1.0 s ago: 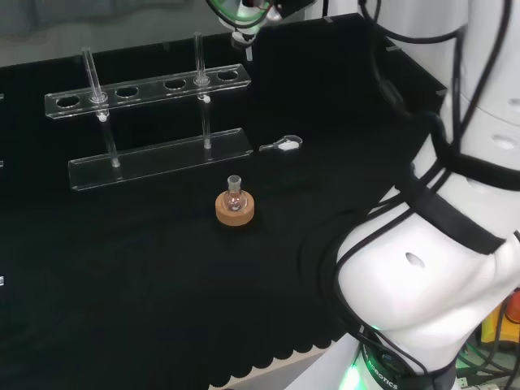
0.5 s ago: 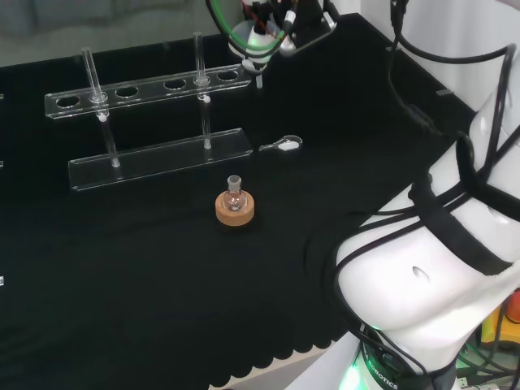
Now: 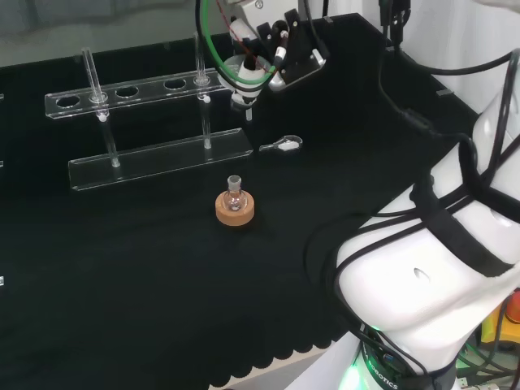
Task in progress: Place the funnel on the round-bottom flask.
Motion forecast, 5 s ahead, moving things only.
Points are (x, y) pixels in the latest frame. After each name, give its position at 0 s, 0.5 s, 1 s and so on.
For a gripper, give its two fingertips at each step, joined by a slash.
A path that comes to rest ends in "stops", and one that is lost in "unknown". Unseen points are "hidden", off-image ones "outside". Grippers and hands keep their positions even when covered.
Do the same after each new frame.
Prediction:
translucent plastic funnel: (243, 80) (232, 113) (235, 134) (232, 141) (230, 144) (229, 145) (228, 147) (227, 149) (226, 150) (224, 152) (228, 155)
robot gripper: (241, 106)/(245, 82) (232, 134)/(236, 112) (235, 154)/(238, 132) (231, 160)/(235, 140) (228, 163)/(232, 143) (228, 165)/(232, 145) (227, 167)/(231, 146) (226, 168)/(230, 148) (224, 169)/(229, 149) (223, 171)/(227, 151) (226, 174)/(230, 154)

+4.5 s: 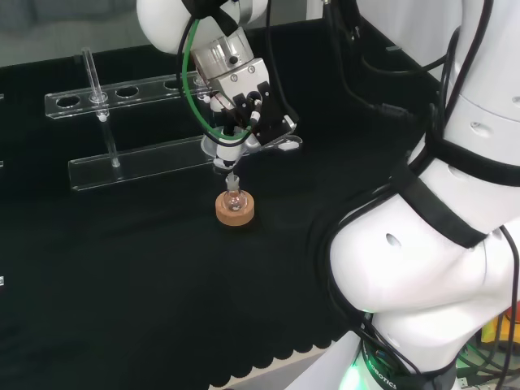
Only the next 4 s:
translucent plastic funnel: (224, 152) (228, 155) (231, 159) (226, 161) (226, 161) (225, 161) (227, 162) stops
robot gripper: (223, 171)/(227, 151) (226, 174)/(230, 154) (229, 178)/(233, 158) (224, 180)/(229, 161) stops

